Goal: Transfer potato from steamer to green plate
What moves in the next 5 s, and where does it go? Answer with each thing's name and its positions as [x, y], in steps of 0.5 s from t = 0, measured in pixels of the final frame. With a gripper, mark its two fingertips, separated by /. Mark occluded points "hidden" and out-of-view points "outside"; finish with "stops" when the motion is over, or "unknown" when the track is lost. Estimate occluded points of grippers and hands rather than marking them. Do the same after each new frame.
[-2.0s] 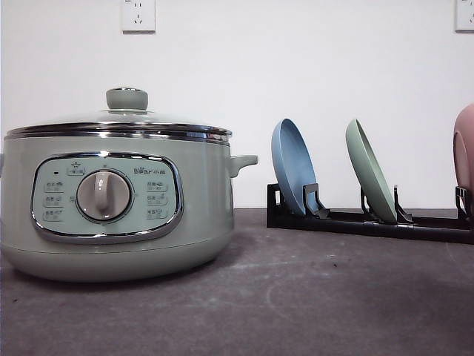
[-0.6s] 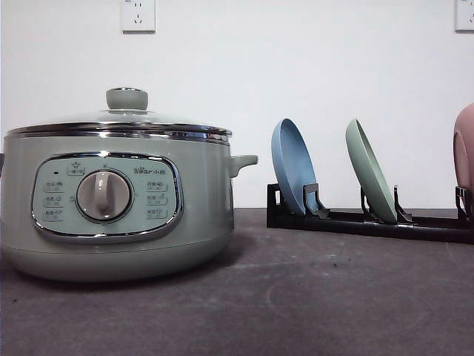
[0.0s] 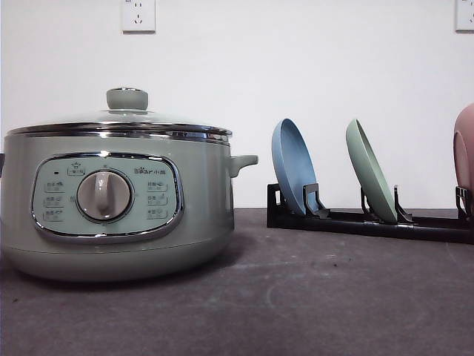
green plate: [372, 171] [372, 171] [372, 171] [372, 171] [372, 171] [372, 171] [372, 171] [371, 171] [371, 171] [371, 103] [387, 55]
right gripper: outside outside outside [379, 0]/[420, 6] [353, 45]/[395, 64] [339, 101]/[378, 119] [341, 128]/[365, 137] [343, 132]/[359, 136] [345, 132]/[354, 132] [346, 62]/[354, 59] [351, 9]/[359, 7]

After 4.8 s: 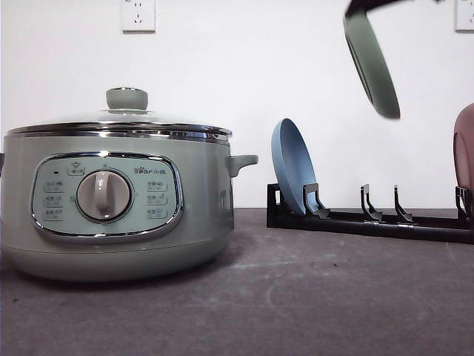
green plate: [372, 63] [404, 47] [390, 107] [375, 192] [360, 257] [361, 288] stops
right gripper: [346, 17]/[353, 13] [357, 0]/[366, 0] [351, 79]/[359, 72] [337, 187]/[346, 178] [314, 269]/[323, 258] [333, 344]/[341, 315] [324, 326]/[341, 286] outside outside outside outside

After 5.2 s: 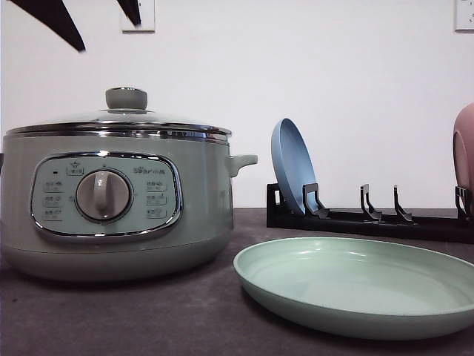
glass steamer lid: [120, 119] [120, 119] [120, 119] [120, 119] [120, 119] [119, 117] [103, 101] [71, 74] [50, 63] [28, 53] [14, 46]
left gripper: [82, 50]/[138, 24] [94, 79]/[149, 60] [104, 104]/[158, 91] [105, 110]/[158, 101] [107, 110]/[153, 107] [111, 108]/[149, 106] [91, 88]/[130, 86] [62, 61]/[101, 58] outside outside outside

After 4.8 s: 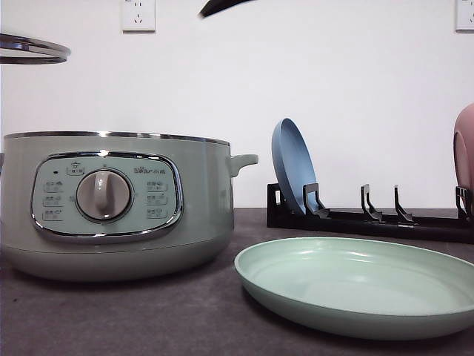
glass steamer lid: [15, 46] [13, 46] [12, 47] [12, 47] [12, 47] [12, 47] [12, 47] [15, 46] [21, 43] [30, 39] [41, 35]
orange-brown potato: hidden hidden hidden hidden hidden hidden [161, 43] [253, 3] [337, 32] [348, 160] [360, 255]
left gripper: outside outside outside outside outside outside outside outside outside [0, 16]/[4, 12] [0, 14]/[16, 11]
right gripper: [159, 0]/[201, 16] [128, 77]/[182, 96] [101, 145]/[167, 166] [99, 167]/[167, 184] [96, 178]/[164, 193] [108, 177]/[153, 187] [116, 59]/[164, 63] outside [301, 27]/[346, 26] [310, 156]/[354, 150] [320, 247]/[366, 243]

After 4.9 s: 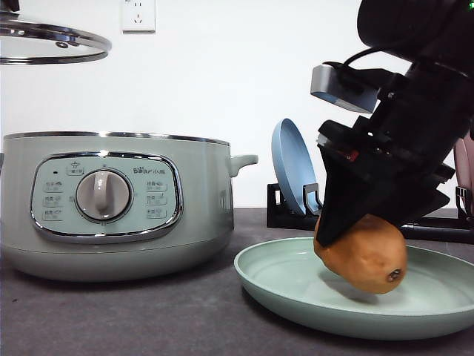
glass steamer lid: [37, 36] [56, 31] [71, 30] [96, 64] [111, 91] [115, 102] [116, 111] [117, 115] [118, 118] stops
orange-brown potato: [361, 253] [356, 263] [352, 262] stops
left gripper: [0, 14]/[16, 11] outside outside [81, 49]/[124, 47] [99, 73]/[139, 72] [105, 87]/[144, 86] [108, 99]/[146, 98] [109, 104]/[148, 104] [110, 107]/[150, 107] [108, 104]/[160, 100] outside
right gripper: [321, 245]/[364, 240] [312, 254]/[372, 251] [292, 147]/[359, 165] [311, 51]/[378, 84] [327, 33]/[395, 69] [330, 32]/[398, 68] [330, 33]/[399, 69] [331, 35]/[399, 70] [331, 35]/[399, 70] [330, 34]/[398, 70] [324, 24]/[389, 73]

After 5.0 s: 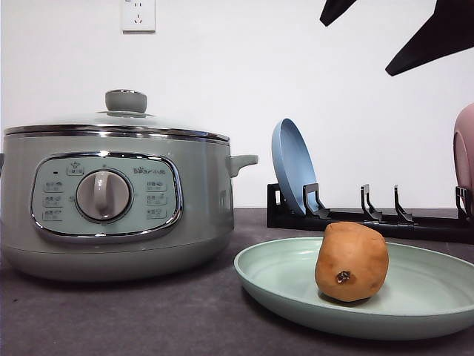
right gripper: [324, 24]/[389, 73] [345, 29]/[400, 90] [373, 58]/[390, 74] [379, 65]/[387, 70] [379, 65]/[387, 70] [379, 65]/[387, 70] [379, 65]/[387, 70] [379, 65]/[387, 70] [379, 65]/[387, 70] [384, 56]/[393, 63] outside

